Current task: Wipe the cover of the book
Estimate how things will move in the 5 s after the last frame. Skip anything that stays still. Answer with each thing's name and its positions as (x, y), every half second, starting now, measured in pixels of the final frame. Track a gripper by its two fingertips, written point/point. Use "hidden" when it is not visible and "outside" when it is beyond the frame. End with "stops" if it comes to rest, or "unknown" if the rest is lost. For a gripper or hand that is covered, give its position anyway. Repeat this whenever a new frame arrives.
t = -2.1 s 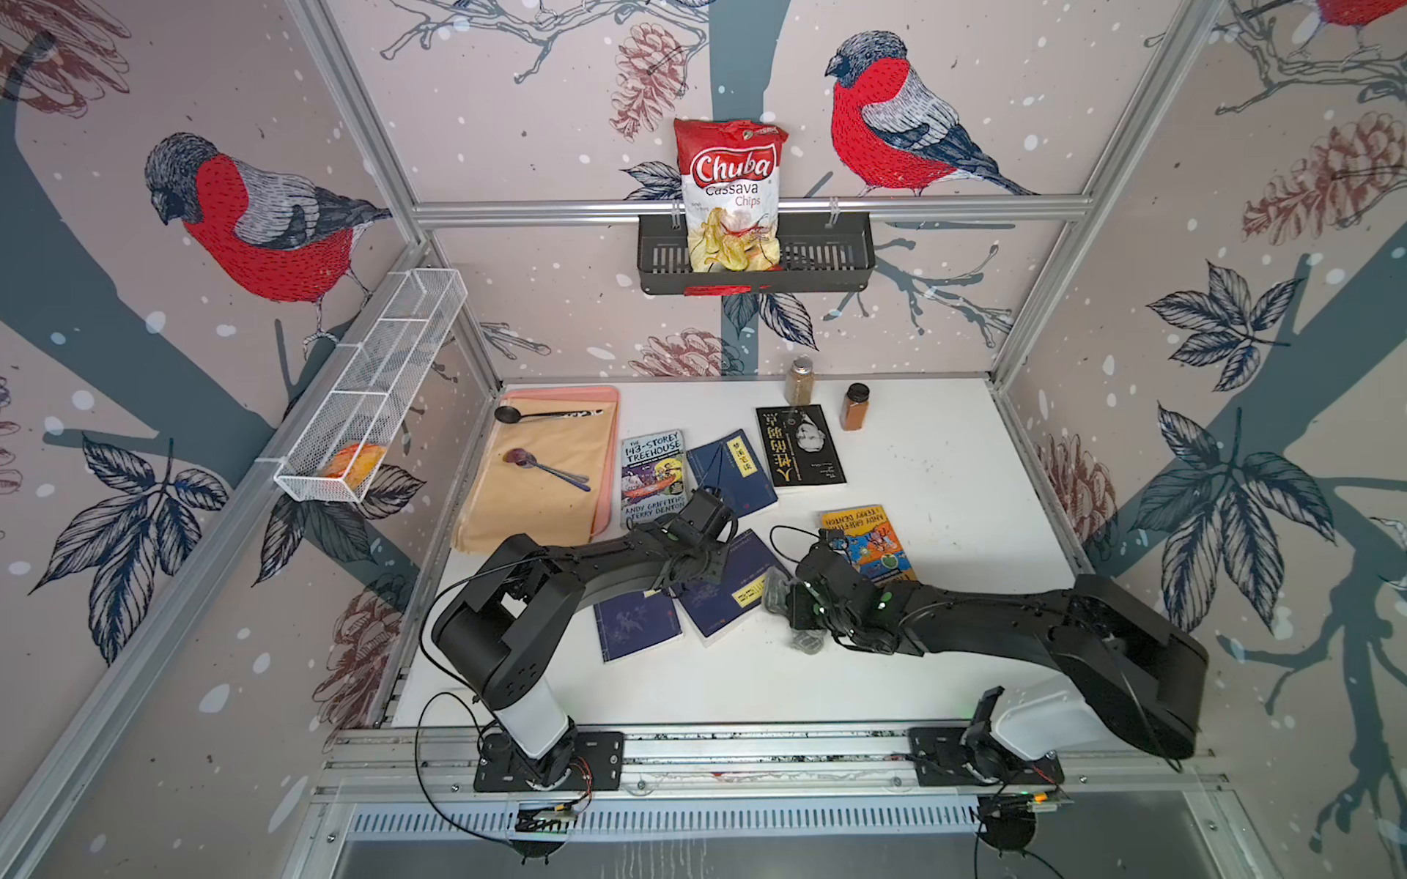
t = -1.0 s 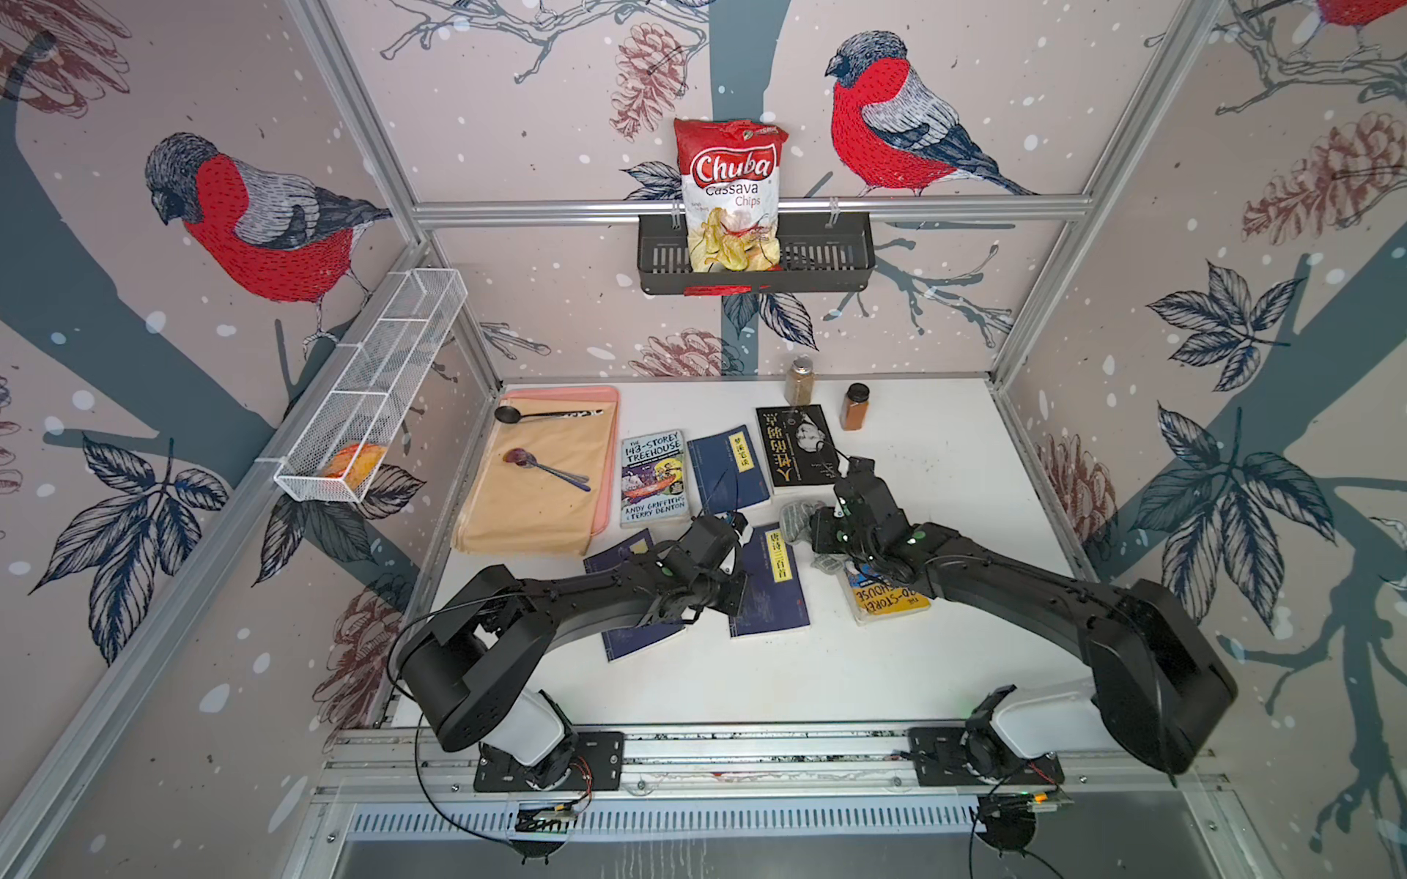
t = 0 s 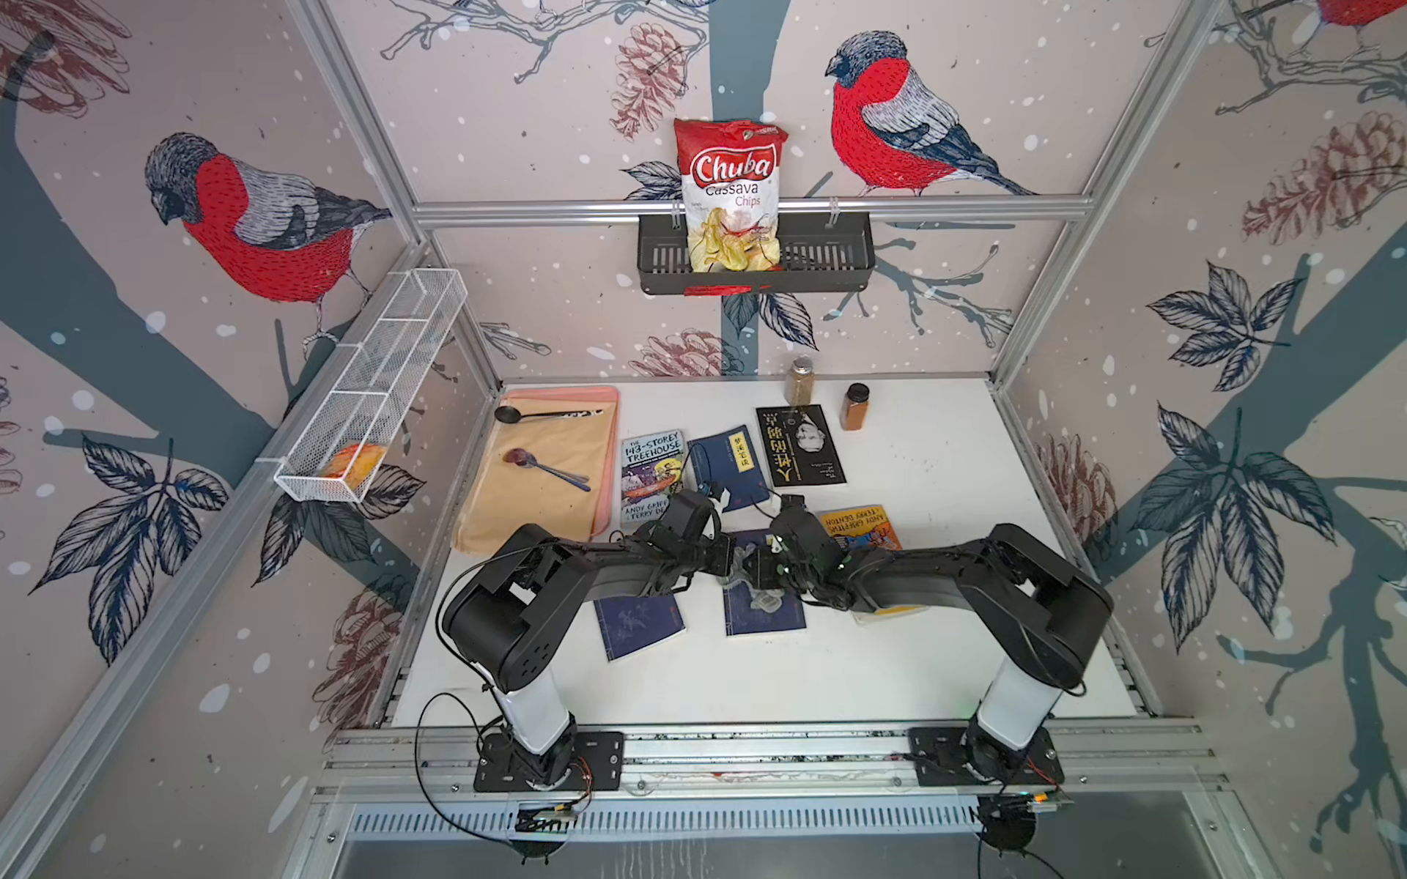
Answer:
grey cloth: (759, 578) (750, 597) (742, 615) (742, 599) (745, 561) (744, 551) (749, 557) (756, 571) (763, 585) (757, 572) (750, 559)
robot's left gripper: (732, 552)/(732, 552) (736, 552)/(736, 552) (736, 551)/(736, 551) (736, 552)/(736, 552) (724, 554)/(724, 554) (735, 601)/(735, 601) (746, 594)/(746, 594) (750, 591)/(750, 591) (750, 591)/(750, 591) (750, 591)/(750, 591) (746, 575)/(746, 575)
robot's right gripper: (745, 562)/(748, 562) (737, 595)/(740, 595) (728, 589)/(731, 588) (736, 579)/(740, 579) (725, 551)/(728, 551) (724, 536)/(727, 536) (738, 549)/(742, 549) (738, 522)/(741, 522) (748, 570)/(752, 570) (761, 533)/(765, 533) (780, 529)/(784, 529)

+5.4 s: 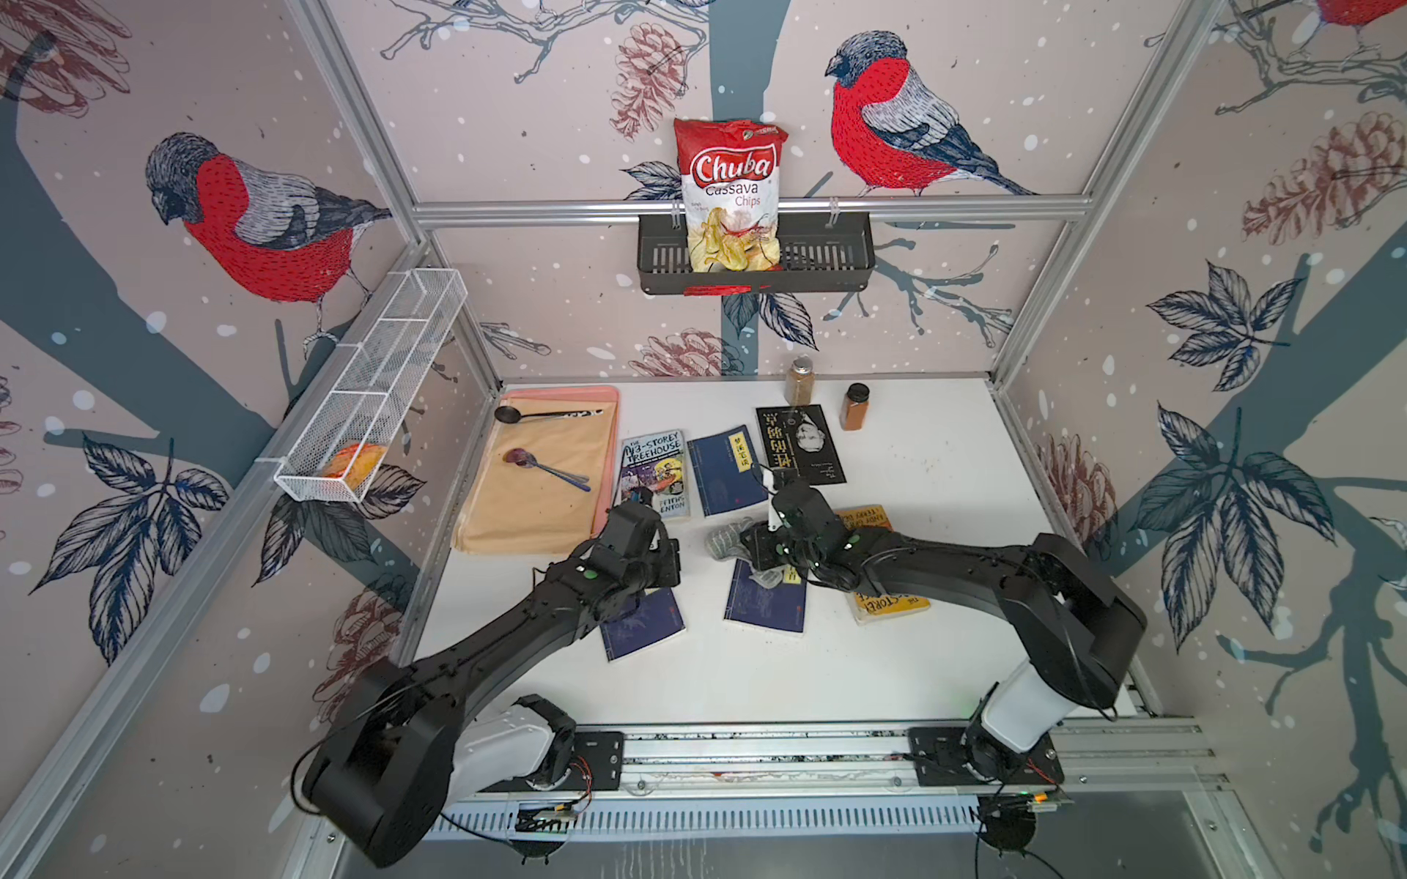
grey cloth: (745, 549) (700, 556) (693, 571) (703, 574) (723, 562) (732, 557) (735, 563) stops
navy book with yellow label: (769, 580) (769, 580) (769, 580) (781, 576) (804, 562) (813, 551) stops
navy book with yellow label: (633, 596) (634, 595) (651, 592) (690, 585) (719, 574) (732, 572) stops
robot's left gripper: (671, 552)/(671, 552) (587, 600)/(587, 600) (610, 590)/(610, 590) (649, 590)/(649, 590) (689, 586)/(689, 586) (671, 572)/(671, 572) (685, 560)/(685, 560) (699, 554)/(699, 554) (704, 545)/(704, 545) stops
robot's right gripper: (740, 535)/(744, 534) (691, 549)/(695, 547) (687, 556)/(690, 554) (698, 574)/(701, 573) (722, 549)/(726, 548) (728, 552)/(731, 551) (731, 556)/(734, 555) (728, 554)/(731, 554) (741, 580)/(745, 579) (718, 537)/(722, 536) (735, 568)/(738, 567)

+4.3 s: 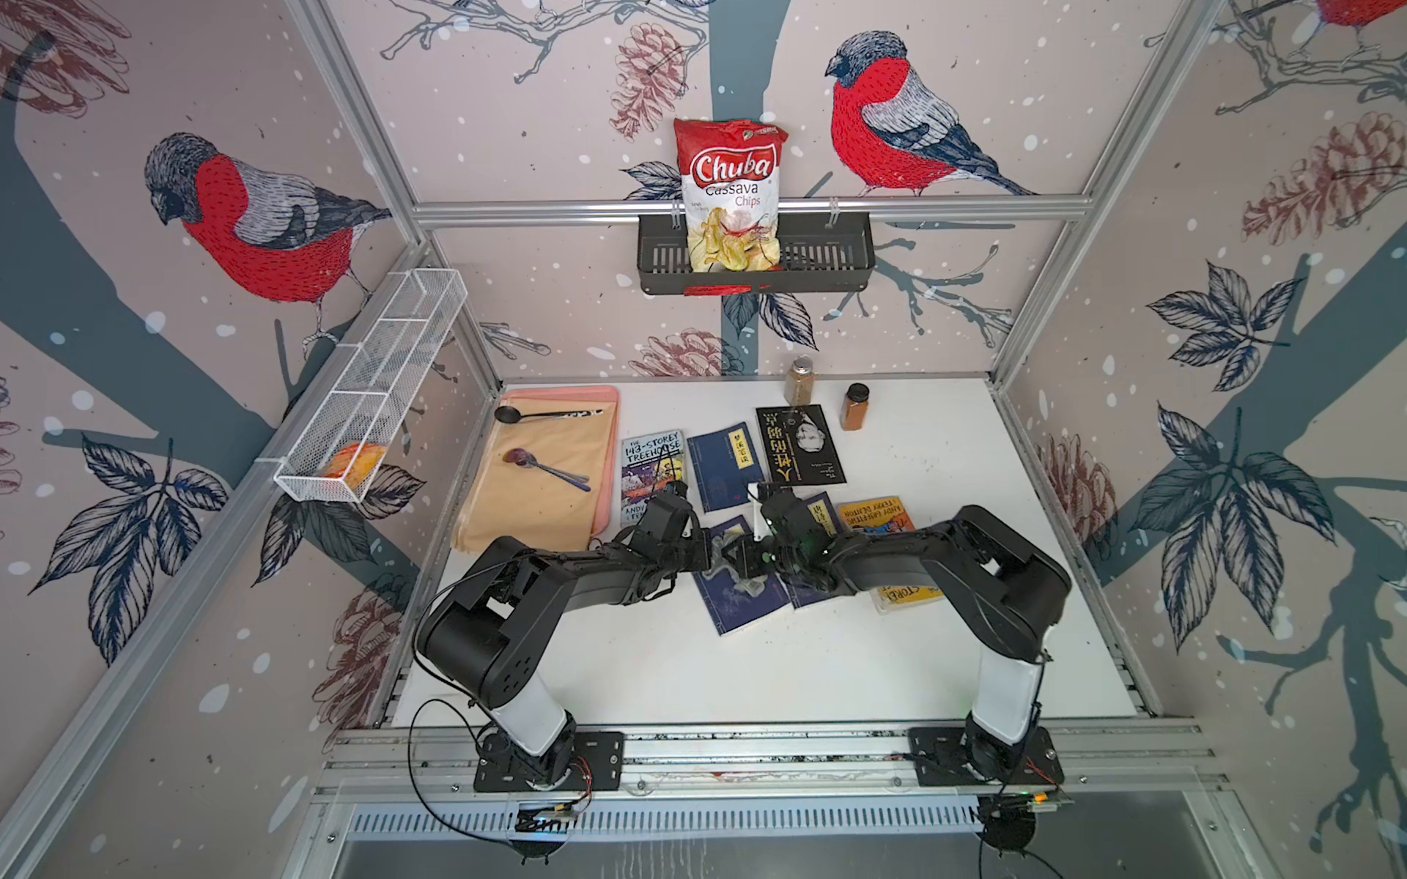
grey cloth: (741, 565) (745, 589) (732, 530) (752, 589) (752, 576) (752, 582) (762, 556) (767, 537) (754, 581) (744, 601) (747, 606)
navy book with yellow label: (736, 576) (732, 576) (732, 576) (686, 574) (684, 574) (687, 575) (707, 581) (733, 587) stops
robot's left gripper: (705, 545)/(705, 545) (706, 543)/(706, 543) (709, 541)/(709, 541) (711, 542)/(711, 542) (684, 523)/(684, 523) (643, 555)/(643, 555) (676, 585)/(676, 585) (694, 568)/(694, 568) (702, 566)/(702, 566) stops
robot's right gripper: (725, 552)/(728, 552) (745, 582)/(748, 581) (731, 518)/(735, 518) (759, 581)/(762, 580) (757, 560)/(761, 560) (752, 573)/(756, 572) (757, 537)/(761, 537) (774, 508)/(777, 507) (753, 577)/(757, 576) (737, 567)/(741, 567) (747, 585)/(751, 585)

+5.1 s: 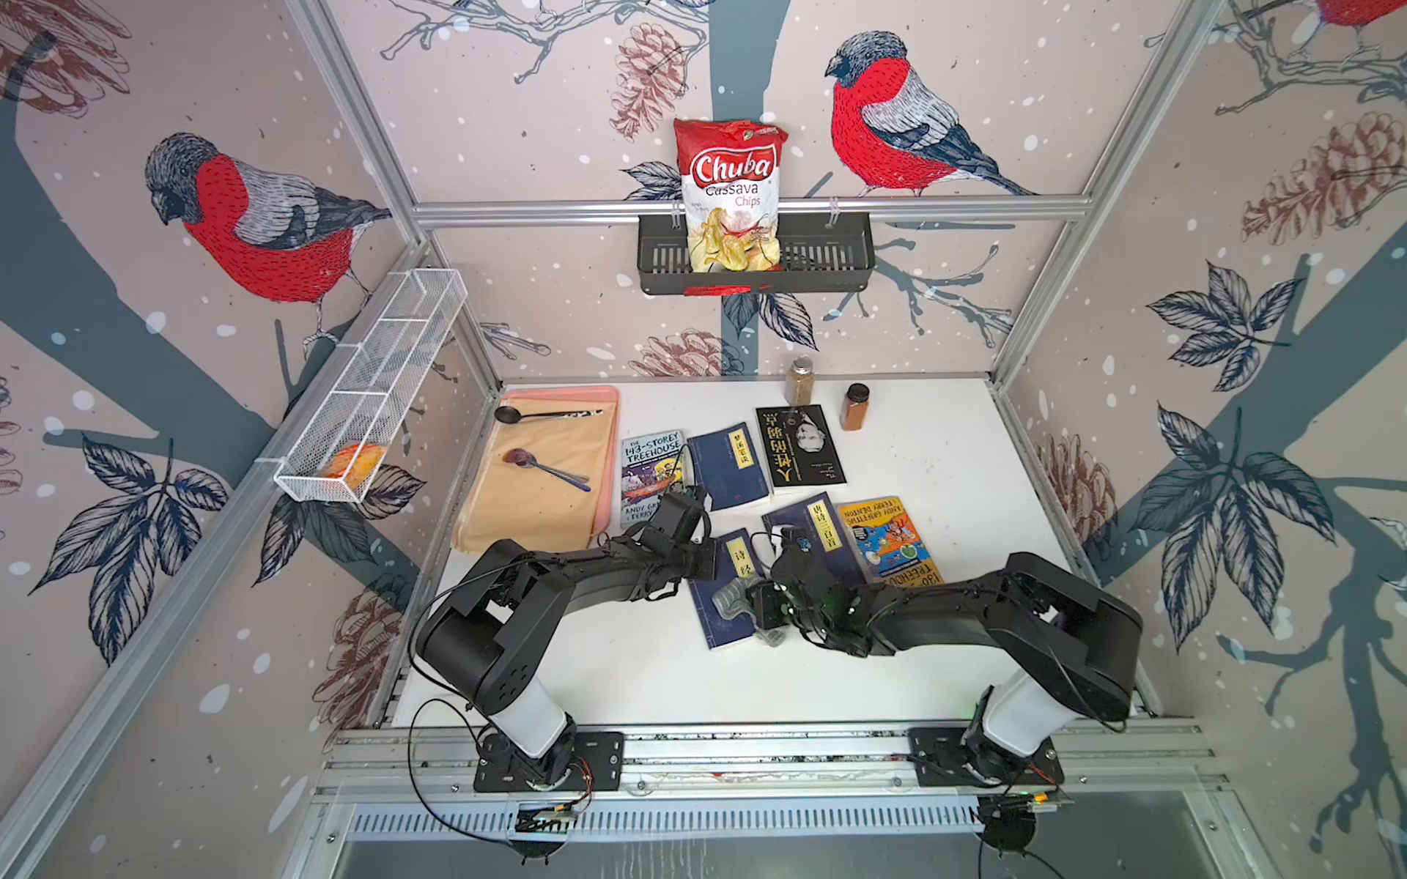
grey cloth: (747, 607) (741, 571) (732, 589) (735, 581) (734, 585) (736, 578) (725, 583) (701, 601) (697, 612) (703, 615) (716, 572)
navy book with yellow label: (732, 587) (734, 587) (734, 587) (734, 587) (734, 587) (734, 587) (734, 587) (731, 589) (727, 591) (725, 585) (726, 558)
robot's right gripper: (748, 596)/(752, 595) (736, 558)/(739, 557) (734, 573)/(738, 573) (739, 610)/(743, 610) (723, 561)/(727, 560) (734, 566)/(737, 566) (734, 607)/(737, 606) (705, 598)/(709, 598) (696, 601)/(699, 600) (702, 597)/(705, 596) (699, 561)/(701, 560)

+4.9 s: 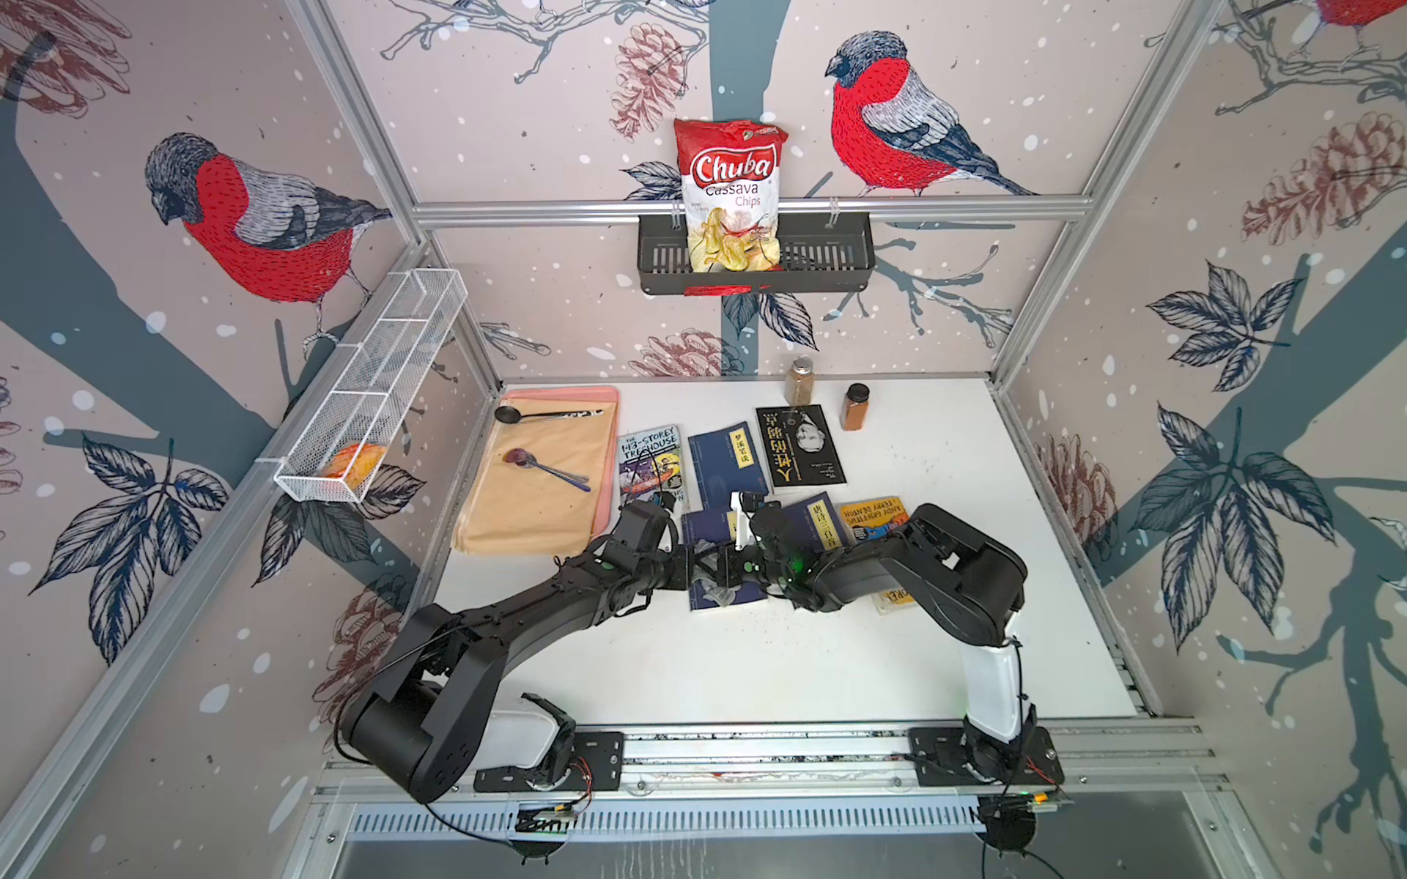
grey cloth: (714, 571) (728, 574) (732, 555) (735, 555) (719, 574) (698, 553) (706, 566) (679, 548) (699, 560) (718, 572) (725, 566)
robot's left gripper: (693, 561)/(693, 561) (698, 574)/(698, 574) (720, 592)/(720, 592) (725, 605)/(725, 605) (708, 611)/(708, 611) stops
robot's right gripper: (699, 562)/(701, 561) (716, 555)/(719, 555) (738, 532)/(741, 531) (722, 544)/(725, 543) (713, 565)/(717, 564) (679, 542)/(682, 541) (697, 560)/(700, 559) (672, 533)/(675, 532) (720, 541)/(723, 540) (724, 558)/(728, 557) (678, 546)/(681, 545)

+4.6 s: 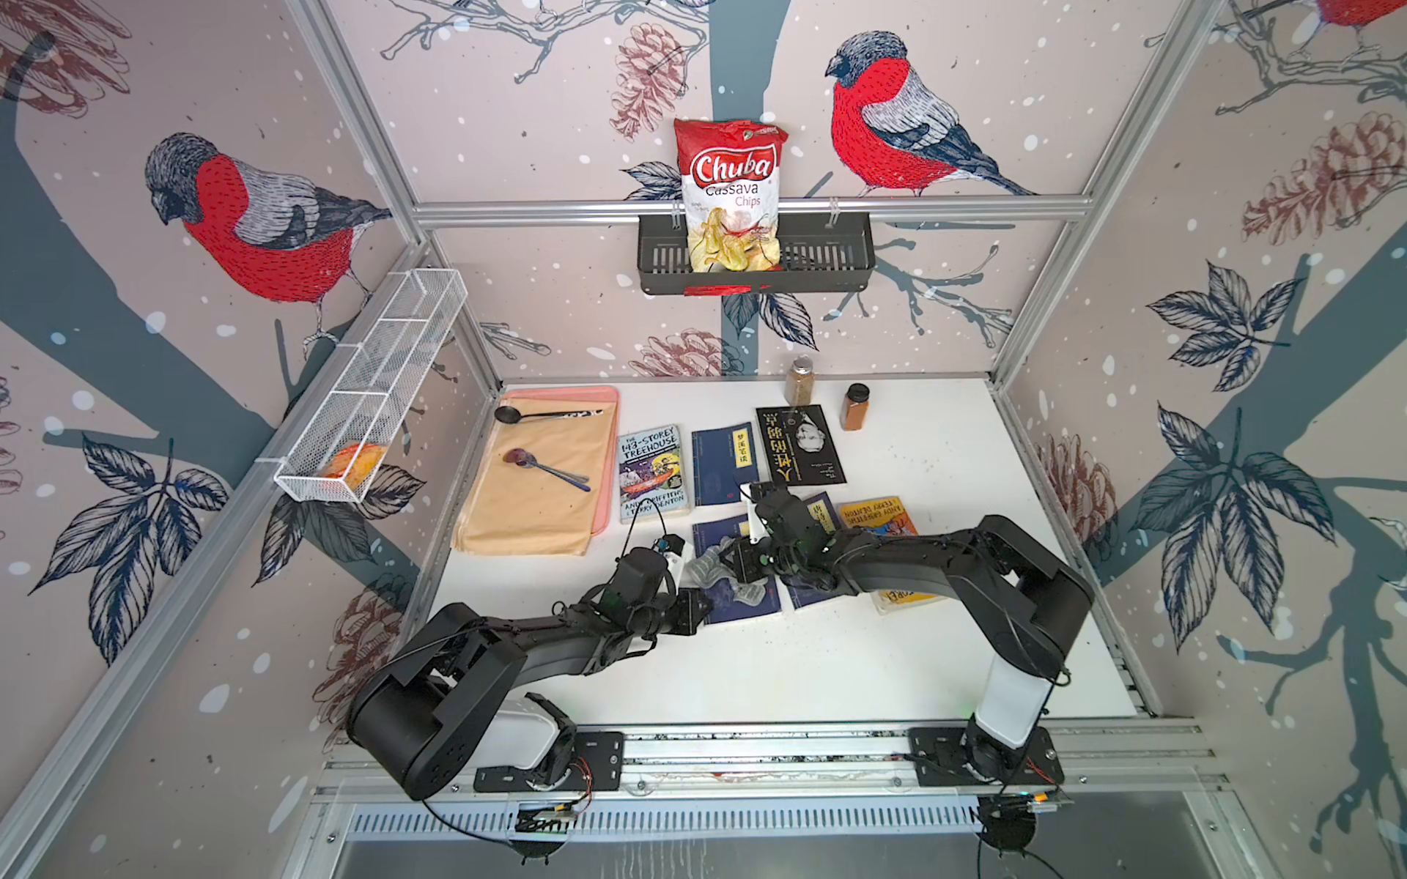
grey cloth: (721, 574) (725, 565) (730, 557) (734, 544) (725, 505) (705, 464) (696, 466) (690, 464) (673, 468) (670, 481) (684, 513)
navy book with yellow label: (736, 569) (738, 569) (740, 569) (740, 568) (739, 567) (739, 567) (739, 567) (739, 567) (739, 567) (744, 572) (756, 602)
light blue Treehouse book: (651, 472) (651, 472) (651, 472) (651, 472) (652, 472) (654, 472) (655, 472) (653, 472) (654, 474) (666, 487) (684, 514)
robot's left gripper: (709, 609)/(709, 609) (708, 608)/(708, 608) (709, 607)/(709, 607) (712, 600)/(712, 600) (675, 483)/(675, 483) (616, 452)/(616, 452) (616, 455)/(616, 455) (619, 460)/(619, 460) (617, 469)/(617, 469) (630, 480)/(630, 480) (648, 535)/(648, 535)
robot's right gripper: (720, 556)/(723, 555) (677, 540)/(680, 539) (709, 528)/(712, 527) (731, 549)/(734, 548) (721, 488)/(724, 487) (685, 436)/(688, 435) (685, 457)/(688, 456) (685, 458)/(688, 457) (664, 452)/(667, 450) (670, 470)/(673, 469) (682, 536)/(685, 534)

